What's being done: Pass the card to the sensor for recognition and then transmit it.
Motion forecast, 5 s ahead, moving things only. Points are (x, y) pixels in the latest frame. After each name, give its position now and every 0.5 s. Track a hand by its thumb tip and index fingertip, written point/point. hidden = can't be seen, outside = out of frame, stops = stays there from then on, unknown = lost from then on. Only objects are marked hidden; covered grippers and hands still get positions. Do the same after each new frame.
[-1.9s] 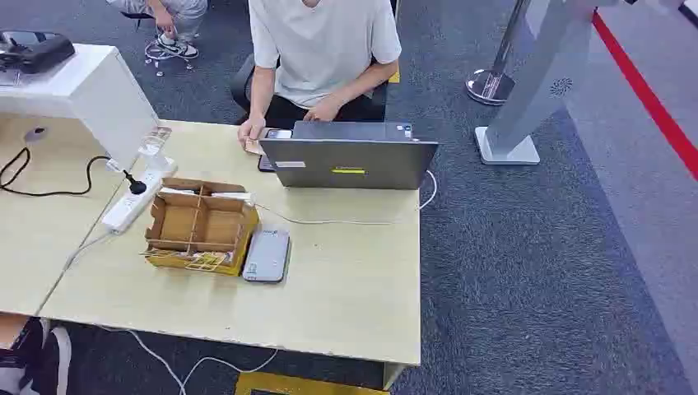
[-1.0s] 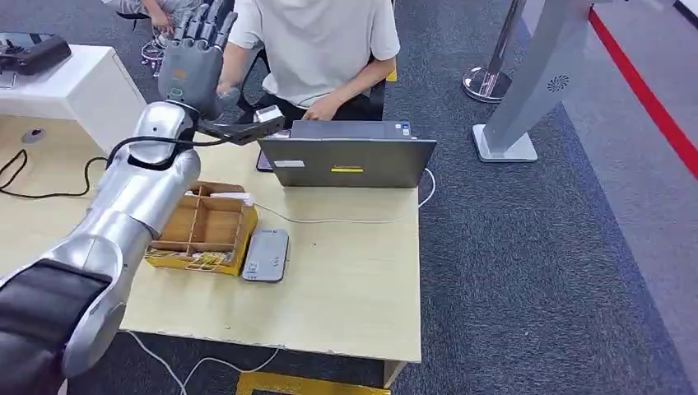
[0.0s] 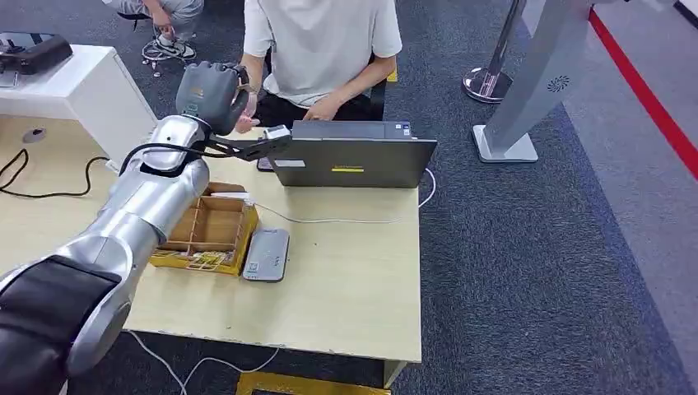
tan printed card: (245, 88) (264, 125) (244, 194) (245, 226) (260, 233) (268, 222) (275, 206) (282, 190) (275, 102) hidden hidden
grey robot hand: (245, 93)/(243, 74) (266, 130)/(261, 116) (242, 191)/(233, 180) (245, 224)/(237, 212) (265, 236)/(262, 222) (276, 225)/(273, 210) (284, 208)/(280, 194) (292, 191)/(287, 177) (282, 106)/(279, 91) (288, 103)/(290, 45) (292, 129)/(293, 59)
human hand on the left: (257, 121)/(250, 100) (257, 133)/(249, 143) (257, 134)/(254, 145) (255, 135)/(256, 147) (251, 136)/(256, 150) (250, 136)/(257, 148) (250, 134)/(258, 145) (250, 133)/(259, 142) outside outside (215, 128)/(209, 135)
human hand on the right: (309, 111)/(302, 120) (306, 110)/(300, 120) (311, 113)/(317, 121) (312, 114)/(322, 121) (311, 115)/(319, 121) (310, 115)/(314, 121) (310, 114)/(309, 120) stops

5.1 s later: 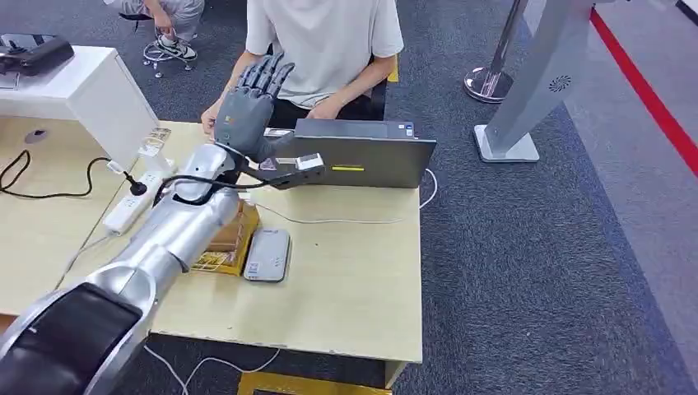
grey robot hand: (292, 134)/(292, 64) (258, 233)/(252, 174) (235, 309)/(230, 255) (228, 321)/(227, 267) (218, 309)/(214, 254) (202, 294)/(189, 239) (201, 288)/(188, 234) (202, 278)/(187, 225) (203, 274)/(192, 234) (205, 269)/(197, 243) (206, 264)/(203, 252)
human hand on the left: (215, 128)/(209, 135) (243, 129)/(239, 141) (261, 128)/(258, 143) (260, 128)/(259, 143) (259, 129)/(259, 143) (257, 130)/(260, 143) (284, 69)/(301, 85) (305, 51)/(318, 64) (308, 52)/(321, 65) (310, 53)/(324, 66) (312, 53)/(327, 67)
human hand on the right: (311, 112)/(305, 120) (309, 112)/(303, 120) (305, 110)/(300, 119) (301, 109)/(295, 121) (302, 111)/(294, 122) (303, 110)/(298, 119) (299, 79)/(287, 96) (304, 62)/(292, 73) (308, 60)/(295, 71) (311, 58)/(298, 68) (314, 56)/(301, 65)

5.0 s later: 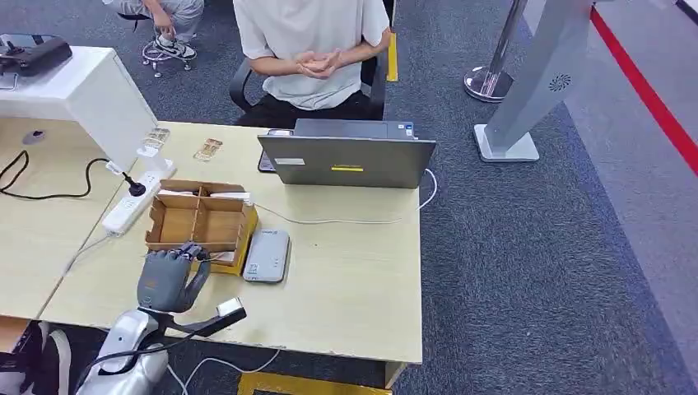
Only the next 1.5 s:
yellow printed card: (209, 259) (215, 202) (220, 144) (226, 87)
grey robot hand: (206, 264)/(203, 252) (213, 207)/(209, 194) (220, 150)/(216, 136) (227, 93)/(222, 79)
human hand on the left: (312, 53)/(327, 67) (284, 60)/(296, 81) (255, 66)/(264, 96) (227, 72)/(232, 111)
human hand on the right: (314, 56)/(301, 65) (312, 73)/(302, 83) (310, 91)/(303, 101) (309, 108)/(304, 119)

